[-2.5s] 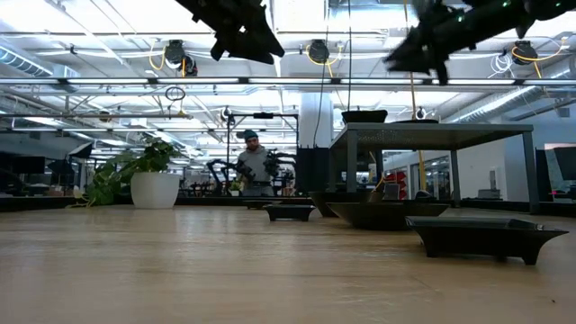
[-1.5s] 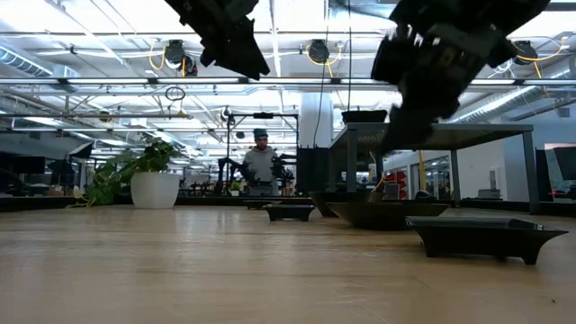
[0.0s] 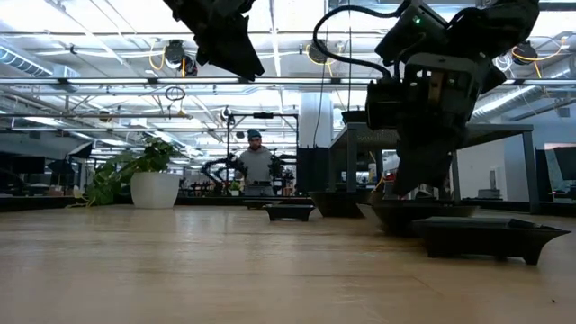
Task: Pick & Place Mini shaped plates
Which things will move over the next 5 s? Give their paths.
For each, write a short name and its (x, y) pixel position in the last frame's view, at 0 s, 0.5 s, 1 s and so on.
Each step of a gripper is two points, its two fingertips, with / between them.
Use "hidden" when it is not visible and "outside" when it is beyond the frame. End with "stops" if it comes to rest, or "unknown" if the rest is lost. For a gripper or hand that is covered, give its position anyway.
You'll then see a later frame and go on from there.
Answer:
black oval plate: (418, 219) (418, 219) (418, 218) (414, 201) (353, 62) (400, 90) (422, 110) (426, 111) (418, 91) (414, 89) (417, 101)
robot's left gripper: (256, 79)/(263, 74) (256, 79)/(262, 74) (256, 80)/(262, 74) (256, 80)/(262, 74) (256, 80)/(262, 75) (264, 68)/(272, 63) (273, 50)/(283, 43) stops
robot's right gripper: (395, 186)/(395, 186) (401, 184)/(393, 195) (413, 213)/(403, 219) (397, 182)/(397, 182) (364, 68)/(364, 68) (421, 93)/(421, 93) (428, 89)/(428, 89) (432, 106)/(432, 106) (429, 82)/(429, 82) (429, 94)/(429, 94) (440, 101)/(440, 101)

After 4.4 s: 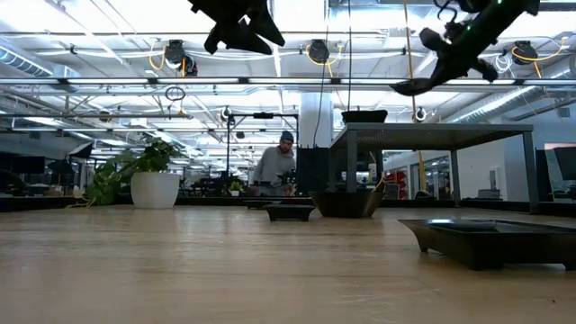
black oval plate: (413, 87) (416, 98) (414, 105) (399, 99) (410, 107) (409, 112) (406, 115) (404, 118) stops
robot's right gripper: (428, 86)/(428, 86) (438, 101)/(438, 101) (433, 108)/(433, 108) (414, 99)/(414, 99) (421, 110)/(421, 110) (424, 109)/(425, 109) (422, 107)/(428, 112) (402, 98)/(409, 106) (404, 90)/(411, 98) (407, 82)/(411, 81) (412, 111)/(413, 106)

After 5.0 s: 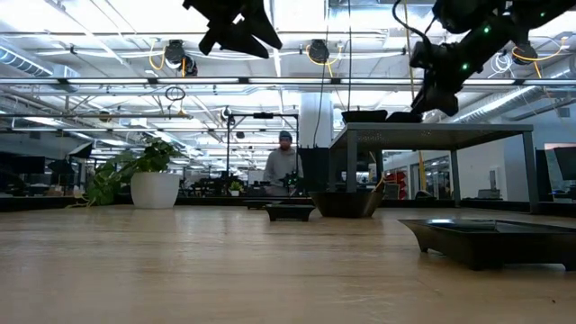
robot's right gripper: (412, 111)/(413, 106) (416, 114)/(415, 109) (411, 122)/(410, 118) (405, 118)/(405, 115) (404, 103)/(404, 101) (407, 111)/(407, 108) (405, 121)/(403, 118) (403, 117)/(403, 117) (398, 115)/(400, 113) (402, 113)/(401, 110) (402, 130)/(400, 126)

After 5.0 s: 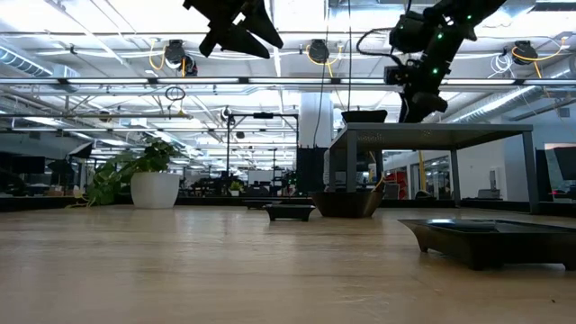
black hexagonal dish: (346, 204) (346, 204) (346, 204) (346, 204) (346, 204) (346, 204) (346, 204) (346, 204) (346, 204) (352, 135) (364, 47)
robot's left gripper: (271, 55)/(281, 46) (271, 56)/(281, 46) (271, 56)/(281, 46) (271, 56)/(281, 46) (271, 54)/(282, 43) (271, 54)/(282, 43) (273, 57)/(282, 46) (251, 56)/(259, 43) (245, 51)/(251, 37) (247, 53)/(254, 40) (249, 60)/(256, 50)
robot's right gripper: (402, 130)/(400, 126) (398, 135)/(397, 131) (399, 133)/(399, 133) (413, 117)/(413, 117) (414, 123)/(413, 122) (411, 81)/(410, 84) (408, 127)/(396, 126) (377, 186)/(365, 180) (368, 210)/(361, 205) (348, 118)/(348, 118) (359, 34)/(359, 34)

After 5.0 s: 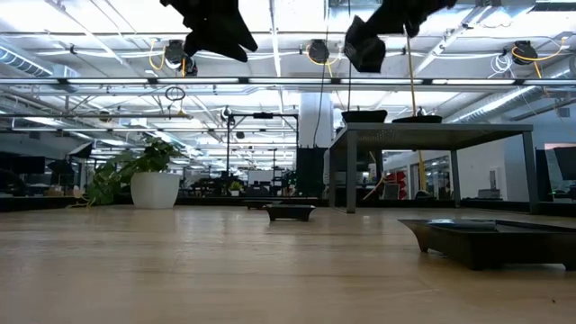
black hexagonal dish: (364, 47) (367, 95) (373, 104) (368, 116) (368, 116) (368, 116) hidden hidden hidden (368, 116) (368, 116)
small black footed square plate: (289, 212) (289, 212) (289, 212) (289, 212) (289, 212) (289, 212) (289, 212) (290, 211) (306, 178) (357, 86) (428, 85)
robot's left gripper: (249, 60)/(256, 50) (258, 53)/(266, 44) (258, 51)/(267, 42) (258, 51)/(267, 42) (258, 52)/(267, 42) (267, 41)/(273, 26) (268, 31)/(273, 14) (268, 31)/(273, 14) (268, 34)/(273, 18) (266, 44)/(273, 30) (268, 38)/(277, 26)
robot's right gripper: (359, 34)/(359, 34) (360, 88)/(360, 88) (366, 99)/(366, 99) (365, 85)/(367, 85) (354, 65)/(354, 71) (330, 130)/(327, 135) (283, 183)/(279, 182) (285, 215)/(283, 211) (307, 175)/(307, 175) (349, 61)/(349, 61) (434, 79)/(434, 79)

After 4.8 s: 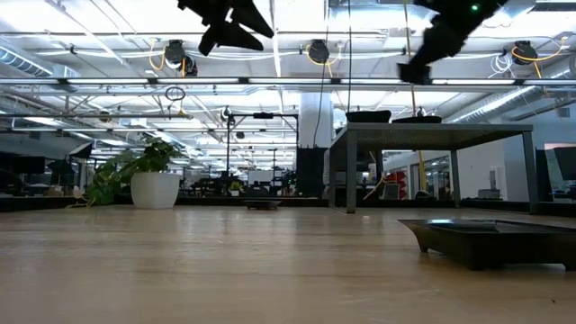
small black footed square plate: (414, 74) (448, 101) (458, 114) (455, 118) (454, 120) (455, 121) hidden hidden hidden hidden hidden
black footed rectangular plate: (497, 243) (497, 243) (497, 243) (497, 243) (497, 243) (497, 243) (497, 243) (497, 243) (500, 245) (509, 251) (518, 257)
robot's left gripper: (264, 48)/(272, 36) (272, 27)/(280, 14) (273, 27)/(280, 13) (273, 27)/(280, 13) (273, 27)/(281, 13) (273, 27)/(281, 13) (273, 27)/(281, 13) (271, 37)/(278, 23) (264, 48)/(269, 32) (264, 47)/(269, 31) (253, 61)/(258, 46)
robot's right gripper: (408, 70)/(408, 70) (445, 96)/(445, 96) (441, 109)/(441, 109) (438, 115)/(438, 115) (440, 117)/(440, 117) (440, 118)/(443, 117) (420, 107)/(426, 108) (417, 82)/(417, 90) (423, 92)/(414, 105) (449, 189)/(424, 197) (468, 208)/(438, 219)

